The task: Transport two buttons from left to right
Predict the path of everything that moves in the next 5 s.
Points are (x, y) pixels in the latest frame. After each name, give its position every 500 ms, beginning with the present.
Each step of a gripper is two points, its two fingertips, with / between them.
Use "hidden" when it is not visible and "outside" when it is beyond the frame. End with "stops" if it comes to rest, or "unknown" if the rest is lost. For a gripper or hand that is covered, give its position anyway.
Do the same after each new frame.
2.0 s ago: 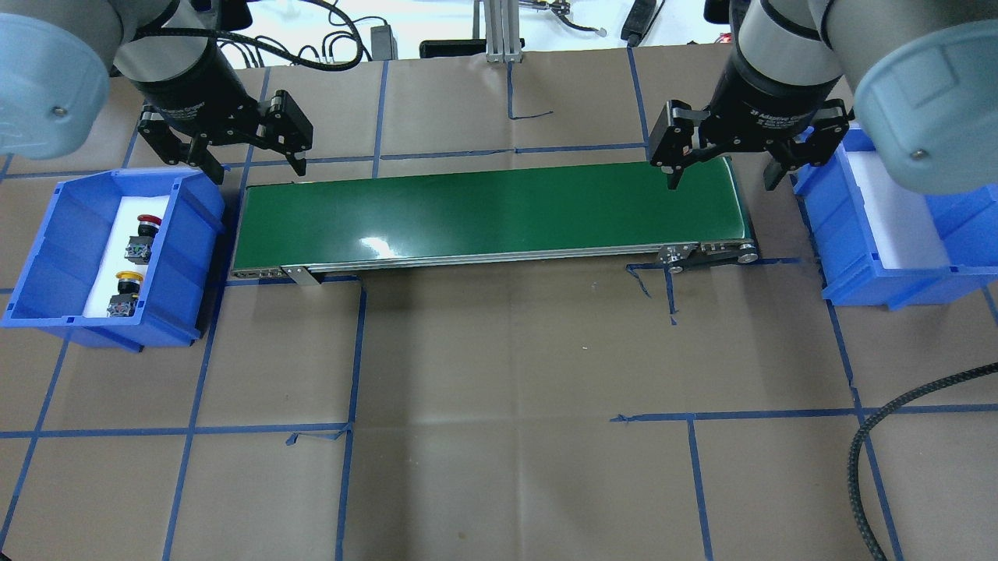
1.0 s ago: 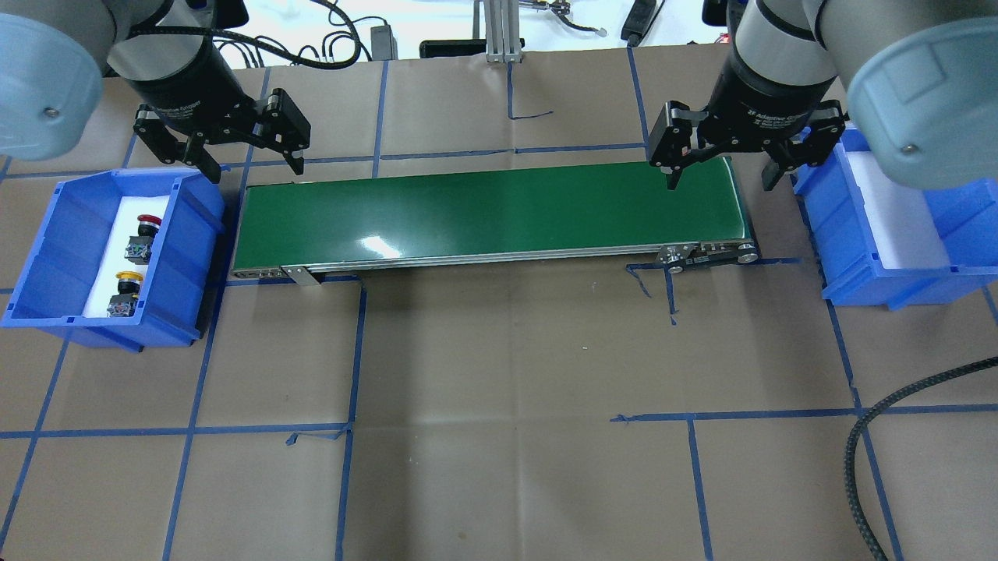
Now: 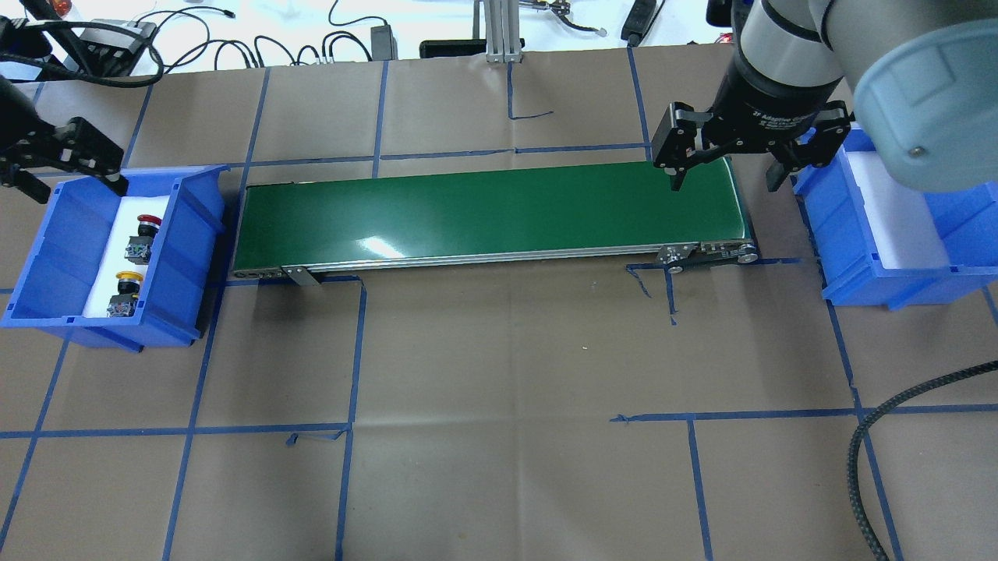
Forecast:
yellow-capped push button: (125, 293) (125, 293) (125, 293) (125, 293) (125, 293) (125, 293) (125, 293) (91, 269) (52, 242) (29, 208) (120, 179)
robot's left gripper: (58, 198)/(130, 191) outside/(53, 232) (22, 263)/(86, 260) (65, 269)/(121, 270) (96, 280)/(147, 280) (106, 292)/(155, 292) (121, 302)/(156, 301) (117, 292)/(139, 291) (60, 249)/(85, 248) (26, 213)/(51, 212) (115, 173)/(140, 174)

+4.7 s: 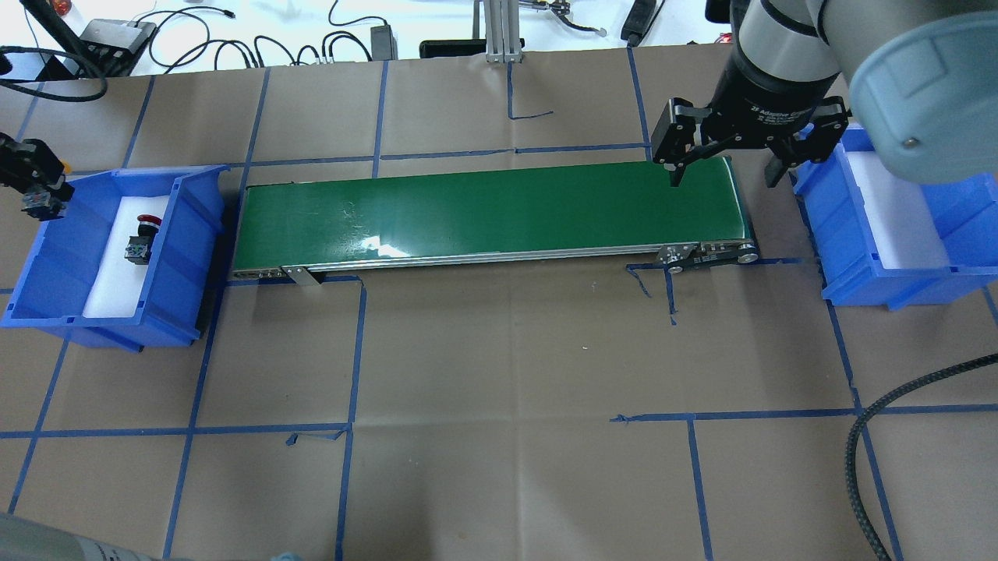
yellow-capped push button: (48, 192) (159, 172) (246, 177) (269, 200) (290, 224) (308, 225) (322, 223) (336, 222) (349, 221) (363, 221) (376, 220)
robot's left gripper: (48, 197)/(73, 197) (154, 169)/(180, 169) (240, 182)/(266, 180) (282, 219)/(305, 218) (289, 231)/(312, 230) (258, 194)/(310, 191) (209, 135)/(270, 131) (144, 128)/(206, 124) (49, 154)/(107, 152) (48, 181)/(104, 180) (89, 218)/(142, 218)
robot's right gripper: (678, 179)/(765, 180) (680, 179)/(767, 180) (681, 179)/(769, 180) (680, 180)/(768, 181) (682, 179)/(770, 180) (683, 178)/(771, 179) (681, 178)/(769, 179) (682, 178)/(771, 179) (680, 178)/(768, 179) (681, 163)/(770, 165) (680, 138)/(771, 140)

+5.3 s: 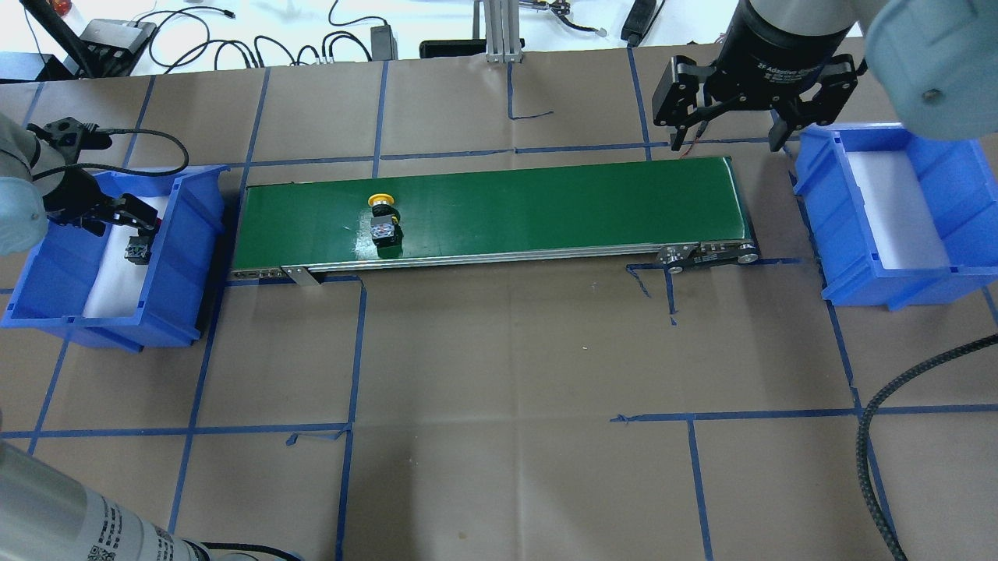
yellow-capped push button: (384, 220) (397, 219) (410, 218) (423, 217) (438, 216) (451, 215) (464, 215) (478, 213) (493, 213) (507, 212) (522, 210)
red-capped push button: (142, 238) (142, 238) (133, 232) (98, 205) (63, 172) (107, 154) (194, 152) (254, 170) (270, 195) (282, 214) (281, 214)
robot's left gripper: (106, 230)/(157, 231) (121, 238)/(170, 239) (134, 236)/(159, 236) (99, 206)/(122, 206) (46, 171)/(71, 170) (98, 156)/(124, 152) (192, 152)/(218, 146) (250, 172)/(276, 166) (276, 202)/(300, 197) (274, 215)/(298, 212) (272, 214)/(296, 211)

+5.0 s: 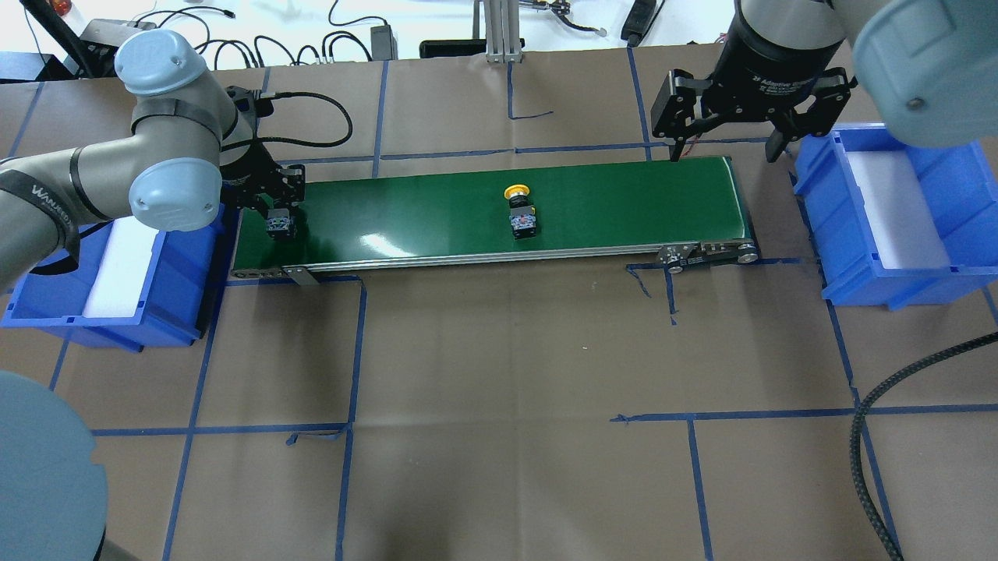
yellow-capped push button: (521, 210) (535, 210) (551, 209) (564, 209) (578, 207) (593, 206) (607, 206) (622, 204) (639, 204) (650, 204) (691, 178)
red-capped push button: (281, 214) (284, 214) (301, 213) (316, 212) (329, 212) (344, 212) (358, 210) (372, 210) (387, 209) (400, 207) (414, 206)
robot's left gripper: (272, 214)/(296, 211) (257, 198)/(295, 193) (225, 162)/(284, 153) (214, 133)/(283, 125) (219, 145)/(293, 139) (218, 153)/(293, 147) stops
robot's right gripper: (677, 154)/(766, 155) (677, 151)/(766, 152) (677, 151)/(766, 152) (679, 153)/(768, 153) (660, 151)/(739, 152) (636, 134)/(704, 135) (624, 139)/(687, 141) (620, 169)/(679, 172) (617, 193)/(675, 197) (626, 206)/(666, 209) (655, 188)/(680, 190)

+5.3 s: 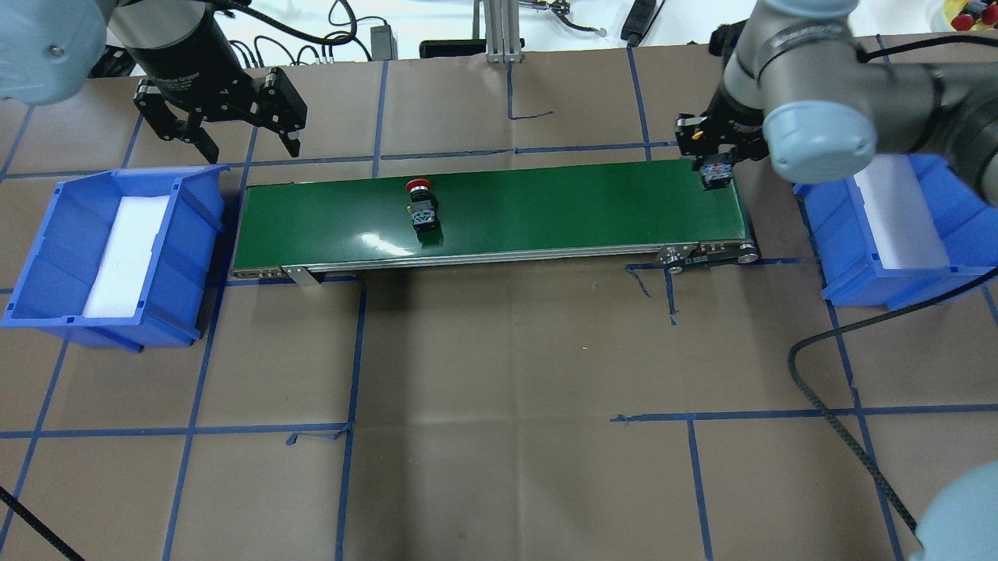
yellow-capped push button: (714, 164) (887, 121) (906, 158) (893, 203) (892, 234) (890, 243) stops
red-capped push button: (421, 206) (435, 204) (450, 203) (464, 202) (479, 201) (492, 201) (506, 200) (521, 199) (535, 198) (550, 198) (563, 196)
robot's right gripper: (702, 163)/(729, 166) (870, 119)/(899, 121) (926, 150)/(953, 150) (883, 205)/(907, 206) (881, 235)/(904, 237) (878, 242)/(908, 244) (890, 212)/(949, 217) (932, 143)/outside (876, 85)/(952, 91) (769, 82)/(850, 84) (691, 103)/(768, 103)

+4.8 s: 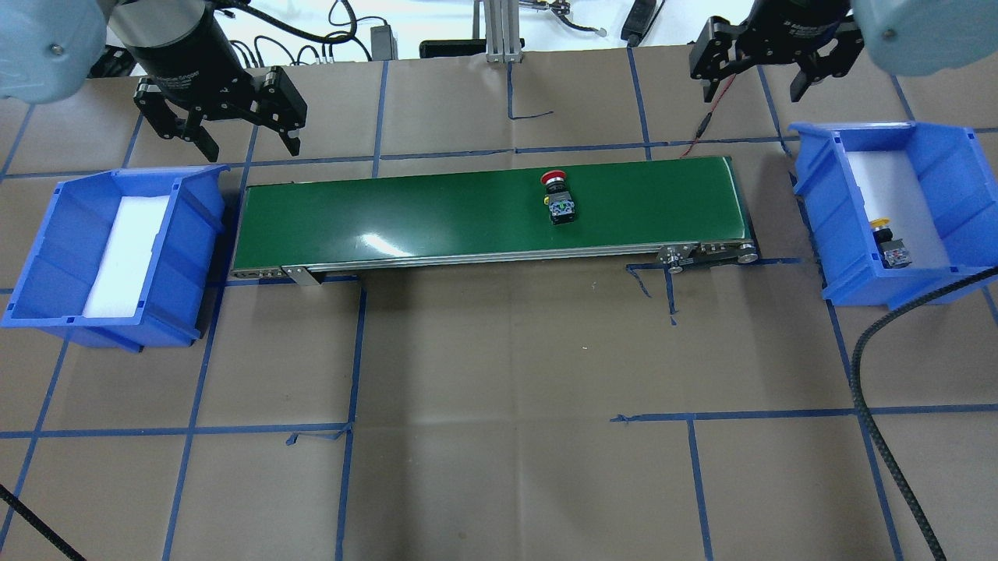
red-capped push button: (558, 196) (572, 195) (586, 195) (598, 193) (612, 193) (625, 193) (638, 192) (652, 192) (711, 165) (797, 126) (915, 92)
robot's right gripper: (710, 95)/(790, 95) (674, 125)/(746, 126) (663, 148)/(728, 150) (640, 157)/(702, 159) (624, 177)/(684, 181) (623, 189)/(682, 193) (615, 201)/(672, 205) (622, 200)/(671, 204) (664, 202)/(690, 203) (784, 136)/(814, 135) (925, 112)/(956, 111)

